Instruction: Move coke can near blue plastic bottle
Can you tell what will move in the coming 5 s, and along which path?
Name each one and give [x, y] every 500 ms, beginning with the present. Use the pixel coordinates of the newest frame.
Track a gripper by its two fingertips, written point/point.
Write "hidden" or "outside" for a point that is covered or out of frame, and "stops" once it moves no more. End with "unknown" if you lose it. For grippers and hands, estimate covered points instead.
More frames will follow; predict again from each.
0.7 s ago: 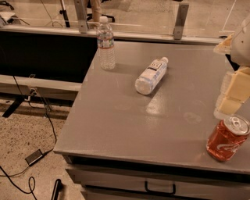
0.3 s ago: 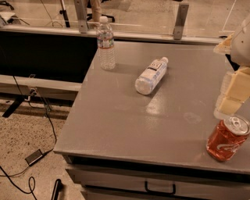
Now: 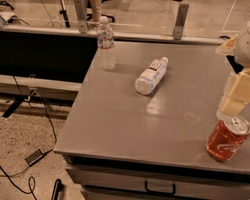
red coke can: [228, 138] [228, 138] [228, 138] [228, 138] [228, 138] [228, 138] [227, 138] [227, 138] [226, 137] [226, 138] [226, 133]
robot gripper: [222, 117]/[217, 52] [235, 131]/[223, 65] [239, 145]/[224, 78] [238, 159]/[222, 91] [235, 168]/[219, 100] [231, 171]/[216, 104] [228, 170]/[215, 108] [226, 166]/[214, 112] [224, 162]/[213, 116] [224, 162]/[212, 118] [223, 154]/[214, 117]

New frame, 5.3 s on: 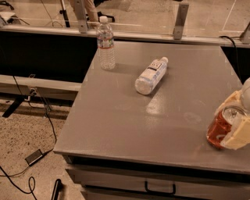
red coke can: [226, 127] [227, 112] [222, 100] [207, 87] [189, 77] [180, 75] [170, 74] [164, 73] [163, 75] [165, 78] [170, 79]
robot gripper: [223, 145]/[216, 114] [223, 123]/[217, 100] [218, 109]/[213, 87] [203, 96]/[198, 76] [185, 85]/[180, 66] [176, 83]/[172, 63] [167, 80]/[164, 61] [160, 79]/[159, 60] [160, 81]/[159, 62] [161, 83]/[159, 64] [165, 89]/[159, 61]

